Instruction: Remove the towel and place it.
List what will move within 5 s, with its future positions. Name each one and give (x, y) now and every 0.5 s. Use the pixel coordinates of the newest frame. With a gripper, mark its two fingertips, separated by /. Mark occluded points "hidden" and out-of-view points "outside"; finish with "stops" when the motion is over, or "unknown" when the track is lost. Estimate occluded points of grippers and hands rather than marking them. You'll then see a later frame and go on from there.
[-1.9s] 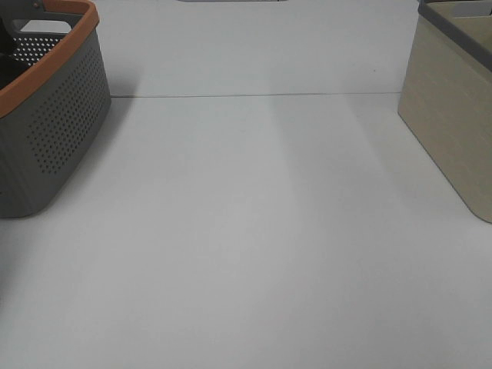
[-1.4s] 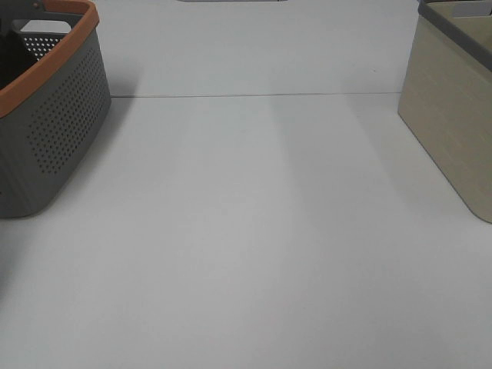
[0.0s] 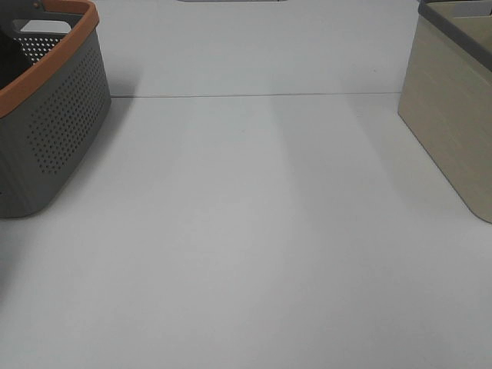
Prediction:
dark grey towel: (8, 69) (3, 76) (14, 41) (28, 27) (98, 9) (169, 26) (178, 50) (235, 77) (191, 86) (170, 77) (168, 88)
right gripper: outside outside outside outside outside outside outside outside (338, 214)/(317, 178) (274, 191)/(261, 165) (259, 129)/(258, 101)

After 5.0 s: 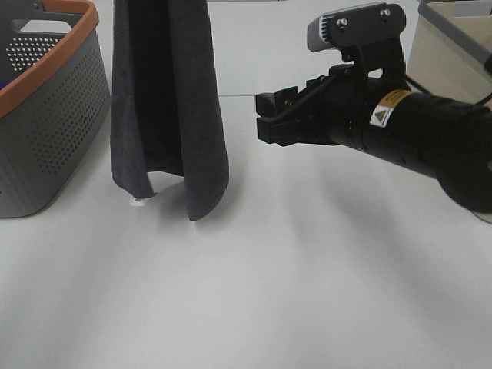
dark grey towel: (168, 88) (170, 89) (181, 91) (181, 93) (181, 94) (183, 94) (181, 94) (194, 94) (221, 86) (228, 85) (236, 77)
right gripper: (259, 129)/(258, 101) (239, 142)/(276, 119) (215, 164)/(245, 141) (216, 176)/(240, 157) (224, 162)/(231, 155) (220, 166)/(228, 157) (206, 161)/(218, 152) (231, 169)/(238, 164) (294, 131)/(298, 126) (304, 89)/(308, 83) (317, 63)/(320, 56)

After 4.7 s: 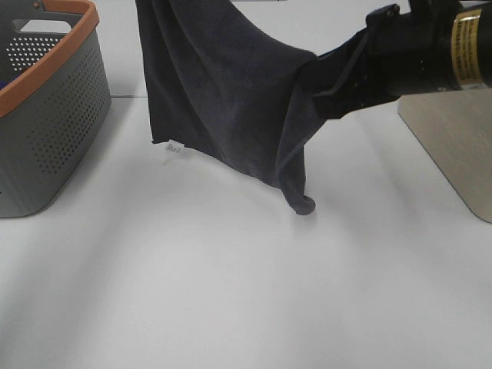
dark grey towel: (228, 86) (240, 73) (253, 59) (259, 49) (250, 38) (240, 56) (236, 111) (237, 144) (243, 156) stops
left gripper: outside outside outside outside outside outside (163, 104)/(161, 99) (157, 159)/(157, 150) (164, 183)/(160, 163) (167, 142)/(162, 116) (170, 77)/(164, 47)
right gripper: (300, 76)/(304, 69) (325, 56)/(328, 49) (351, 36)/(352, 29) (356, 20)/(357, 13) (335, 15)/(338, 9) outside (320, 114)/(322, 108) (314, 166)/(320, 156) (312, 186)/(323, 160) (342, 148)/(348, 121) (384, 88)/(380, 67)

